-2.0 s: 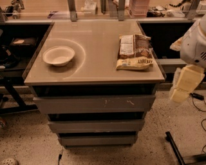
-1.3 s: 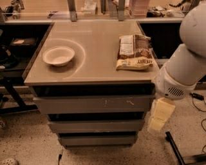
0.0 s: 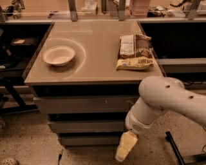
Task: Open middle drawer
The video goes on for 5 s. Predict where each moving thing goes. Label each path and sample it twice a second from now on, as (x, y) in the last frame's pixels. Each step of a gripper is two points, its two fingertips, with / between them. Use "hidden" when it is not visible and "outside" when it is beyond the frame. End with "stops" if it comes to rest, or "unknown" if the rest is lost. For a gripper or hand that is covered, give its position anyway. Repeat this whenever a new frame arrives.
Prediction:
robot gripper: (119, 160)/(127, 118) (115, 161)/(125, 121) (111, 163)/(122, 125) (109, 158)/(121, 124) (109, 154)/(121, 123) (109, 150)/(121, 122) (109, 146)/(120, 119) (108, 145)/(119, 119) (107, 144)/(117, 120) (106, 146)/(116, 122) (107, 149)/(117, 126)

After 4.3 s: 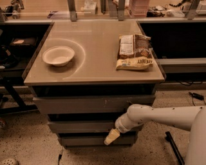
gray drawer: (96, 123) (96, 126) (96, 129) (96, 131) (96, 132) (96, 132) (96, 132) (96, 132) (96, 133) (96, 134) (96, 136)
robot gripper: (106, 143)/(116, 121) (106, 148)/(116, 124) (108, 153)/(118, 129) (111, 158)/(121, 134) (114, 162)/(124, 137) (114, 163)/(124, 137) (108, 157)/(119, 131) (104, 157)/(115, 132) (104, 159)/(115, 135) (105, 162)/(116, 138) (106, 164)/(117, 141)

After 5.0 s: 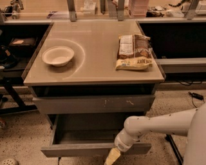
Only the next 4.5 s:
gray drawer: (96, 136) (96, 138) (96, 141) (96, 144) (96, 146) stops
robot gripper: (106, 164)/(117, 141) (111, 164)/(120, 147) outside outside outside outside outside outside outside outside

